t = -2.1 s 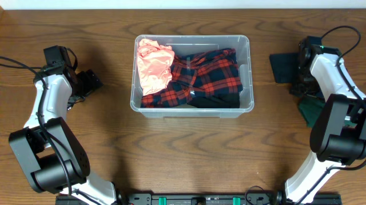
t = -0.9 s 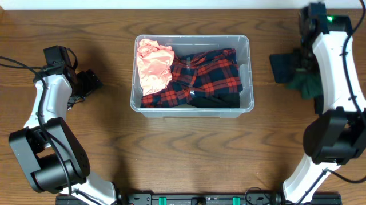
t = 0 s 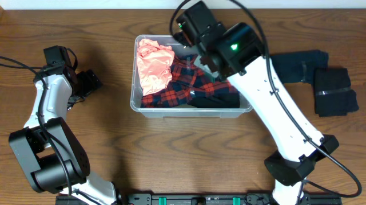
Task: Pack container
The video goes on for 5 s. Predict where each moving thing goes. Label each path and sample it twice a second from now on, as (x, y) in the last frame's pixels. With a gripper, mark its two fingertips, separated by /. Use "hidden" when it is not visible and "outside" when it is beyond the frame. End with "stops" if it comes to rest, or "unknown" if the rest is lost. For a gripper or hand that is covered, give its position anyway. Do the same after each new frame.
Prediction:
green folded garment: (214, 63) hidden (206, 50) (193, 55) (183, 59) (182, 63) (181, 67) (181, 69) (182, 68) (184, 66) (184, 65)
robot's right gripper: (217, 49)/(218, 49) (207, 45)/(207, 44) (200, 45)/(200, 45) (194, 51)/(195, 40) (163, 75)/(166, 50) (183, 38)/(183, 38) (177, 66)/(177, 66) (174, 73)/(174, 73) (181, 58)/(183, 57) (189, 61)/(189, 61) (200, 48)/(218, 43)

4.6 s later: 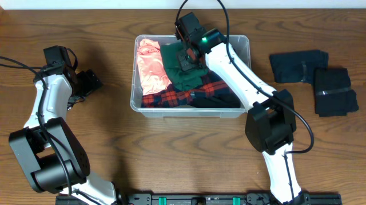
navy folded garment: (299, 67) (299, 67) (299, 67) (299, 67) (299, 67) (299, 67) (300, 68) (284, 52) (260, 45) (246, 49) (232, 53)
robot's right gripper: (190, 61)/(190, 61) (207, 42)/(227, 37) (280, 42)/(308, 47) (289, 61)/(310, 66) (269, 66)/(286, 63) (273, 68)/(286, 65) (283, 69)/(283, 69) (299, 35)/(299, 35) (263, 27)/(263, 27) (239, 28)/(239, 28) (227, 32)/(227, 32)

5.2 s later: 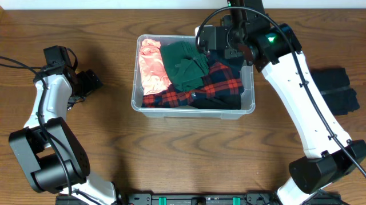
navy folded garment: (226, 54) (226, 53) (228, 58) (228, 60) (230, 57) (226, 73) stops
black folded garment with tape band: (335, 92) (335, 92) (335, 92) (335, 92) (335, 92) (335, 92) (335, 92) (335, 92) (335, 92) (332, 89) (324, 81)
robot's right gripper: (224, 33)/(224, 33) (222, 34)/(222, 34) (220, 38)/(220, 38) (218, 42)/(218, 42) (225, 48)/(222, 27) (221, 47)/(222, 25) (250, 40)/(264, 31) (319, 57)/(336, 60) (315, 68)/(331, 69) (309, 73)/(329, 73) (322, 75)/(322, 75)

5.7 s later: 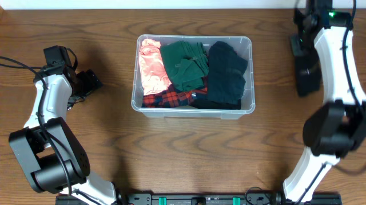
black folded garment with tape band: (313, 69) (247, 72) (205, 85) (194, 88) (191, 88) (189, 89) (189, 90) (188, 90) stops
robot's right gripper: (304, 45)/(304, 45) (243, 47)/(243, 47) (188, 71)/(188, 70) (170, 85)/(170, 85) (156, 100)/(158, 85) (188, 60)/(188, 60) (182, 80)/(182, 80) (179, 86)/(179, 86) (180, 82)/(180, 82) (179, 97)/(179, 97) (172, 98)/(172, 98)

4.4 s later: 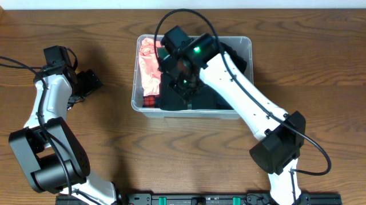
robot's right gripper: (182, 95)/(182, 95) (172, 96)/(172, 96) (172, 98)/(172, 98) (185, 85)/(185, 85) (193, 84)/(193, 84) (192, 85)/(196, 82) (201, 62)/(227, 46) (222, 54)/(252, 41) (241, 25)/(274, 18) (244, 20)/(281, 7) (264, 88)/(299, 80)

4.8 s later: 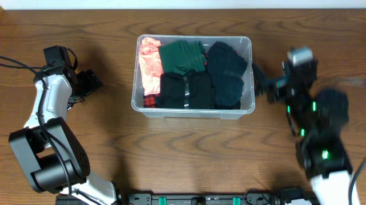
robot's left gripper: (74, 99)/(96, 85) (74, 99)/(96, 85) (74, 99)/(96, 85) (74, 99)/(96, 85) (74, 99)/(96, 85) (73, 100)/(96, 85) (65, 89)/(89, 73) (66, 71)/(98, 62) (75, 100)/(108, 94) (88, 109)/(120, 107) (91, 112)/(122, 110)
robot's right gripper: (254, 65)/(290, 53) (264, 105)/(297, 100) (261, 113)/(293, 108) (263, 115)/(295, 112) stops

